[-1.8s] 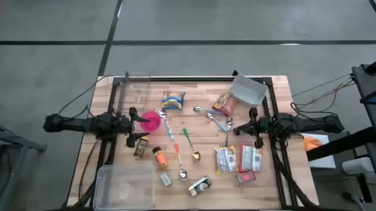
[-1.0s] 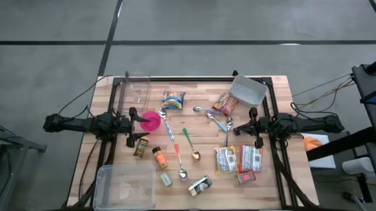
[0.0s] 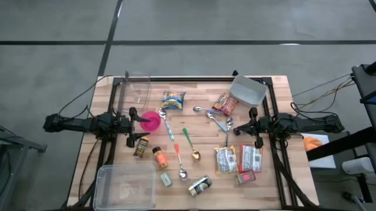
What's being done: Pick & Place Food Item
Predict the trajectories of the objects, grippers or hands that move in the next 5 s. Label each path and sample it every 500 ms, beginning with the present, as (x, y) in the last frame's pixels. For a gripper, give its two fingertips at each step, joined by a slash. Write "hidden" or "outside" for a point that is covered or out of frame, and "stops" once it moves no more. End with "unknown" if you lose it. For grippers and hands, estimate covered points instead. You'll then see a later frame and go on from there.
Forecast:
robot's left gripper: (151, 122)/(150, 134) (151, 122)/(150, 134) (151, 122)/(150, 134) (151, 122)/(150, 134) (151, 122)/(150, 134) (148, 120)/(146, 128) (146, 110)/(146, 119) (164, 106)/(167, 114) (177, 98)/(182, 103) (181, 101)/(188, 105) (181, 98)/(187, 101)

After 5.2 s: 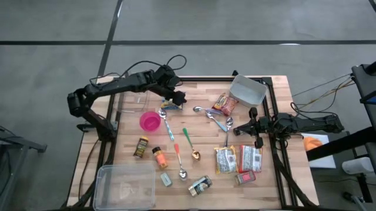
blue and yellow snack bag: (173, 100) (173, 100) (173, 100) (173, 100) (173, 100) (173, 100) (173, 101) (175, 99) (177, 90) (163, 85) (152, 90)
robot's left gripper: (179, 98)/(186, 102) (178, 96)/(185, 100) (183, 90)/(189, 96) (182, 90)/(187, 97) (180, 93)/(185, 100) (181, 95)/(184, 99) (183, 98)/(183, 98) (186, 96)/(186, 96) (186, 81)/(186, 81) (162, 70)/(162, 70) (141, 71)/(141, 71)

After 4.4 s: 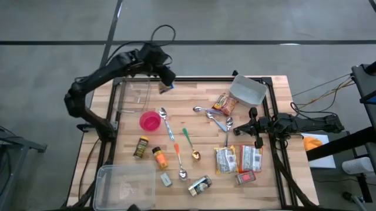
blue and yellow snack bag: (166, 84) (154, 89) (143, 94) (136, 97) stops
robot's left gripper: (168, 70)/(168, 70) (143, 69)/(143, 69) (135, 80)/(135, 80) (132, 86)/(133, 86) (130, 86)/(136, 88) (139, 78)/(146, 80) (154, 69)/(159, 73) (179, 79)/(182, 84) (201, 90)/(204, 96) (213, 93)/(217, 103) (214, 97)/(219, 107)

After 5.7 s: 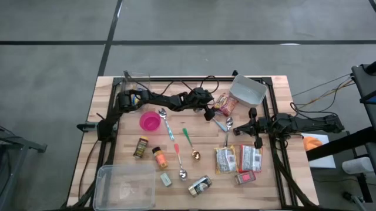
robot's left gripper: (214, 99)/(219, 109) (217, 103)/(221, 114) (215, 104)/(221, 114) (212, 102)/(219, 111) (212, 102)/(218, 112) (212, 105)/(217, 112) (213, 107)/(215, 110) (217, 101)/(220, 104) (214, 103)/(217, 106) stops

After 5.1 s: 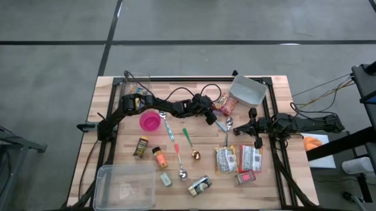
red snack bag: (225, 104) (225, 104) (207, 107) (190, 110) (173, 111) (176, 111) (176, 110) stops
purple-handled spoon: (207, 110) (207, 110) (195, 114) (183, 119) (175, 124) stops
robot's left gripper: (213, 106)/(215, 108) (214, 107)/(214, 107) (203, 107)/(203, 107) (179, 111)/(179, 111) (165, 118)/(165, 118) (167, 114)/(167, 114) (165, 109)/(173, 112) (172, 106)/(185, 109) (169, 108)/(181, 111) (167, 108)/(179, 110) (172, 111)/(182, 112)

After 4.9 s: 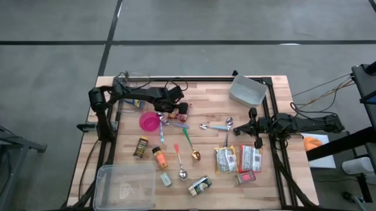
red snack bag: (179, 111) (179, 111) (180, 110) (180, 103) (168, 95) (144, 94) (134, 96) (134, 100) (135, 103) stops
robot's left gripper: (171, 111)/(182, 112) (176, 111)/(181, 112) (179, 112)/(180, 112) (184, 106)/(184, 106) (166, 89)/(166, 89) (134, 88)/(135, 88) (132, 98)/(133, 98) (132, 104)/(134, 104) (131, 104)/(139, 103) (130, 93)/(141, 93) (141, 81)/(150, 81)

